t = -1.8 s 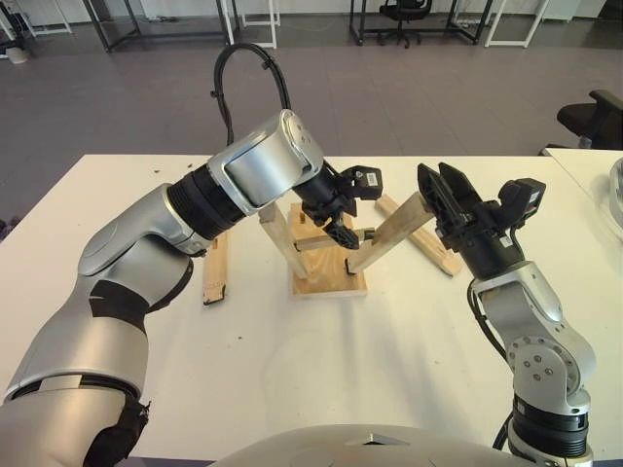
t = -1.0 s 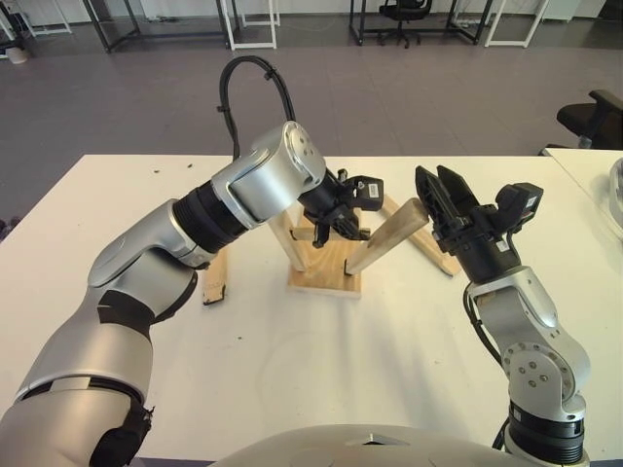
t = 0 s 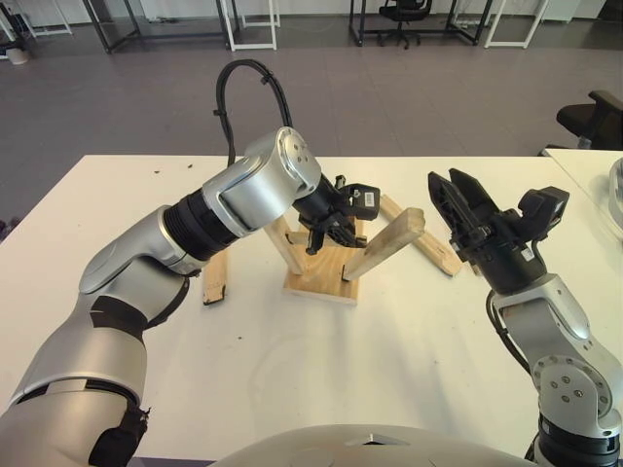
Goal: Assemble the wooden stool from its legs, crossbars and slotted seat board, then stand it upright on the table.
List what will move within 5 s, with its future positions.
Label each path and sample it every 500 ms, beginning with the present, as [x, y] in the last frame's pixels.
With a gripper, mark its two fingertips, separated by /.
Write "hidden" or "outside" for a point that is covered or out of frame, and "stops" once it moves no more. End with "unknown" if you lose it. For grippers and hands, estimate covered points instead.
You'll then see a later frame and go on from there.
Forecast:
slotted wooden seat board: [326, 251] [325, 251] [325, 252] [324, 252] [324, 252] [323, 252] [324, 250] [326, 248] [319, 243] [313, 237] [349, 243]
wooden stool leg: [277, 229] [274, 228] [271, 228] [270, 228] [269, 227] [269, 226] [272, 225] [280, 225] [284, 218] [288, 211] [305, 217]
wooden stool leg: [385, 243] [381, 243] [378, 242] [375, 242] [372, 242] [370, 242] [370, 240] [378, 235] [379, 230] [381, 225] [410, 207]
short wooden crossbar: [327, 239] [324, 240] [322, 242] [320, 242] [319, 241] [318, 241] [320, 239] [328, 237] [330, 232] [332, 226] [356, 221]
left gripper: [353, 236]/[356, 246] [352, 237]/[351, 253] [351, 237]/[346, 260] [352, 230]/[348, 249] [332, 139]/[336, 150] [265, 82]/[283, 90] [217, 175]/[252, 175] [220, 176]/[256, 176] [231, 169]/[266, 169] [242, 162]/[276, 161] [238, 171]/[283, 174]
right gripper: [430, 172]/[451, 168] [416, 176]/[438, 170] [403, 180]/[424, 172] [393, 181]/[416, 173] [390, 181]/[413, 171] [384, 183]/[407, 169] [380, 177]/[404, 164] [387, 163]/[411, 154] [399, 161]/[422, 152] [410, 158]/[434, 150] [438, 98]/[466, 92]

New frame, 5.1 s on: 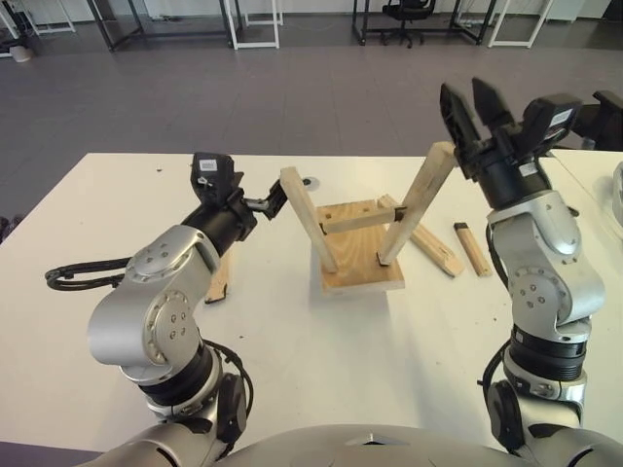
slotted wooden seat board: [358, 245] [305, 247] [323, 258] [325, 263] [324, 264] [325, 262] [327, 258] [328, 256] [326, 256] [322, 255] [320, 252]
wooden stool leg: [309, 219] [294, 219] [326, 251] [330, 261] [327, 262] [314, 258] [298, 252] [288, 248] [284, 247] [279, 243] [278, 236]
wooden stool leg: [417, 202] [380, 233] [387, 221] [395, 218] [396, 219] [394, 224] [393, 231] [392, 234] [387, 236] [377, 235] [374, 230]
short wooden crossbar: [362, 220] [335, 233] [359, 238] [363, 244] [361, 246] [354, 247] [344, 248] [339, 249] [334, 249] [327, 247] [325, 241]
left gripper: [237, 173]/[284, 178] [220, 173]/[288, 176] [200, 175]/[266, 178] [195, 183]/[260, 186] [196, 186]/[259, 189] [215, 202]/[268, 212] [238, 222]/[279, 242] [221, 200]/[268, 219] [181, 120]/[250, 129] [228, 171]/[288, 183] [201, 187]/[266, 192]
right gripper: [444, 84]/[474, 78] [419, 163]/[444, 160] [372, 151]/[395, 141] [342, 197]/[359, 192] [333, 215]/[348, 210] [344, 236]/[358, 228] [359, 261]/[372, 248] [391, 226]/[403, 216] [426, 115]/[438, 114] [383, 170]/[398, 165] [390, 190]/[411, 177]

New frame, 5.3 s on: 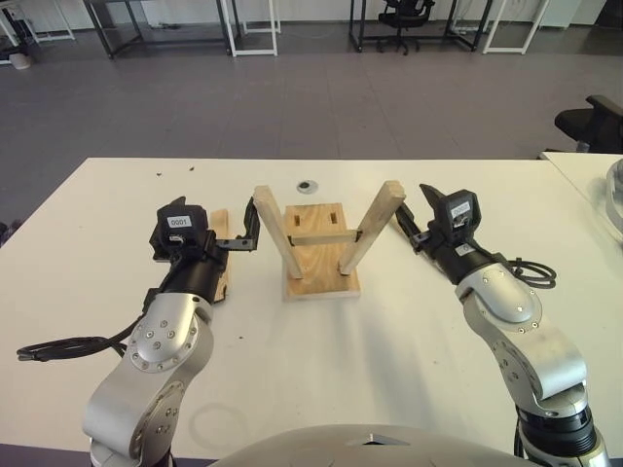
slotted wooden seat board: [319, 251] [308, 244] [299, 278] [308, 291] [329, 280] [337, 274] stops
wooden stool leg: [277, 232] [245, 198] [234, 210] [267, 202] [332, 185] [360, 181] stops
wooden stool leg: [372, 227] [311, 233] [246, 272] [230, 260] [264, 212] [283, 193] stops
short wooden crossbar: [324, 237] [279, 222] [247, 243] [257, 234] [301, 205] [322, 194] stops
short wooden crossbar: hidden hidden [472, 249] [472, 249] [472, 249] [472, 249] [472, 249] [389, 184] [273, 91] [274, 108] [229, 157]
left gripper: [184, 197]/[253, 197] [172, 244]/[231, 250] [170, 265]/[216, 290] [210, 261]/[244, 301] [256, 231]/[282, 272] [246, 211]/[278, 240] [208, 201]/[255, 214] [222, 119]/[263, 120] [265, 18]/[284, 16] [235, 52]/[254, 54] [193, 121]/[209, 122]
right gripper: [394, 202]/[420, 184] [390, 210]/[413, 197] [347, 228]/[360, 210] [328, 244]/[333, 224] [345, 242]/[355, 225] [387, 241]/[402, 229] [435, 247]/[452, 241] [384, 194]/[401, 179] [269, 111]/[287, 82] [280, 126]/[301, 95] [309, 172]/[331, 140]

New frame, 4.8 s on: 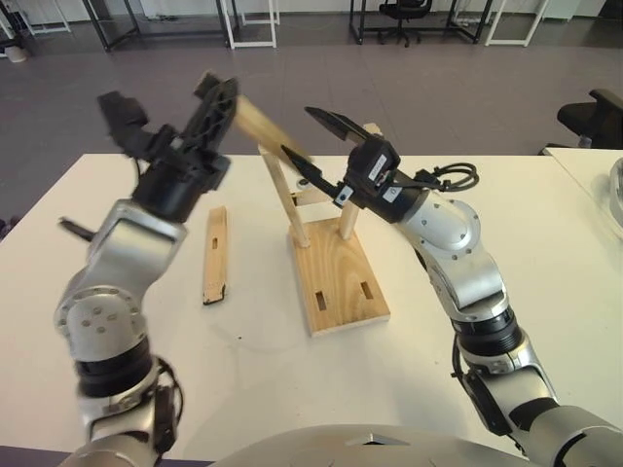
wooden stool leg: [216, 256] [216, 256] [216, 256] [187, 267] [179, 268] [178, 267] [167, 248] [157, 157] [288, 81] [320, 132] [370, 210]
short wooden crossbar: [255, 123] [191, 209] [184, 231] [169, 234] [163, 234] [160, 234] [144, 219] [115, 138] [229, 50] [279, 107] [340, 201]
left gripper: [216, 78]/[235, 80] [158, 186]/[171, 186] [154, 212]/[165, 211] [152, 208]/[163, 212] [154, 226]/[170, 230] [159, 250]/[180, 253] [151, 257]/[178, 257] [129, 186]/[165, 189] [239, 112]/[274, 136] [276, 143]/[304, 172] [265, 193]/[294, 223]
right gripper: [281, 145]/[305, 107] [350, 213]/[371, 191] [362, 226]/[382, 207] [359, 224]/[378, 203] [357, 228]/[375, 207] [355, 233]/[373, 212] [355, 227]/[374, 208] [354, 151]/[380, 141] [337, 17]/[352, 20] [347, 61]/[361, 65] [400, 149]/[414, 153]

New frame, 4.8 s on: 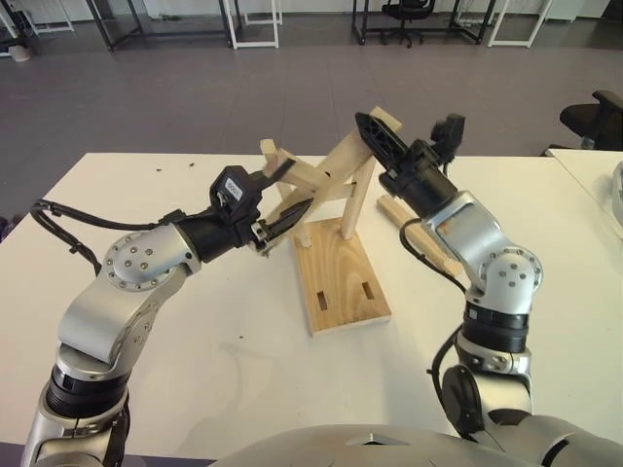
slotted wooden seat board: [339, 275] [339, 275] [344, 270] [349, 266] [352, 262] stops
wooden stool leg: [361, 182] [361, 182] [363, 179] [365, 175] [365, 172] [364, 169] stops
wooden stool leg: [285, 194] [285, 194] [290, 192] [296, 191] [298, 189] [296, 187] stops
short wooden crossbar: [324, 196] [324, 196] [328, 193] [332, 190] [333, 187] [332, 184] stops
wooden stool leg: [326, 181] [435, 254] [428, 244] [421, 234] [417, 227] stops
wooden stool leg: [419, 235] [419, 235] [419, 235] [419, 235] [419, 235] [419, 235] [424, 226] [449, 179] [464, 151] hidden [309, 23]
short wooden crossbar: [297, 171] [405, 246] [392, 246] [379, 246] [371, 245] stops
left gripper: [294, 161]/[313, 198] [222, 242]/[264, 260] [225, 245]/[266, 261] [228, 247]/[268, 263] [225, 245]/[265, 260] [213, 236]/[254, 250] [202, 218]/[244, 231] [192, 165]/[240, 175] [187, 133]/[237, 141] outside [204, 8]/[226, 5]
right gripper: [356, 113]/[370, 116] [464, 204]/[479, 208] [446, 198]/[466, 201] [428, 191]/[453, 194] [420, 192]/[449, 192] [428, 205]/[457, 198] [439, 212]/[466, 199] [457, 194]/[480, 184] [438, 110]/[463, 105] [385, 2]/[407, 0] [347, 19]/[363, 15]

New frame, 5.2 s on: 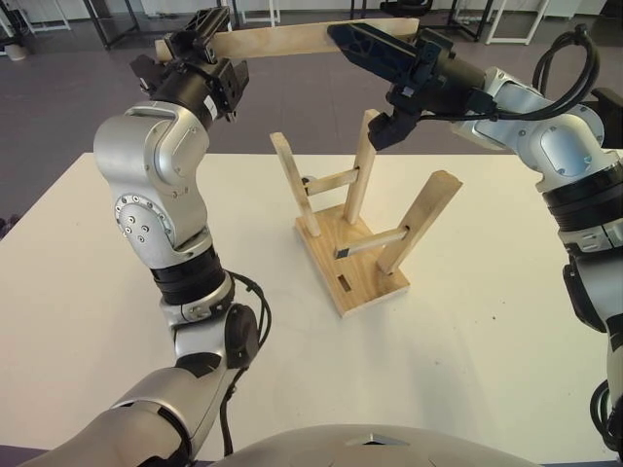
slotted wooden seat board: [351, 259] [351, 259] [351, 259] [351, 259] [351, 259] [351, 259] [351, 259] [351, 259] [351, 259] [350, 260] [330, 261]
wooden stool leg: [419, 223] [419, 223] [419, 223] [419, 223] [419, 223] [419, 223] [419, 223] [419, 223] [418, 223] [415, 223] [384, 234]
wooden stool leg: [288, 39] [286, 57] [312, 24] [316, 45] [321, 54] [322, 48] [322, 47] [309, 63] [276, 115] [250, 201] [237, 241]
short wooden crossbar: [371, 242] [371, 242] [371, 242] [371, 242] [371, 242] [371, 242] [371, 242] [371, 242] [370, 242] [368, 242] [333, 246]
left gripper: [206, 14]/[227, 8] [212, 37]/[230, 33] [238, 69]/[229, 1] [246, 81]/[238, 19] [248, 77]/[253, 47] [243, 75]/[248, 46] [242, 75]/[245, 45] [233, 72]/[241, 51] [220, 96]/[230, 80] [231, 164]/[244, 158] [206, 208]/[217, 200]
right gripper: [328, 29]/[344, 25] [326, 52]/[343, 46] [353, 5]/[366, 4] [351, 23]/[365, 19] [354, 37]/[369, 33] [353, 31]/[368, 27] [352, 29]/[367, 25] [356, 40]/[366, 32] [372, 99]/[381, 82] [403, 224]/[422, 200] [374, 271]/[391, 242]

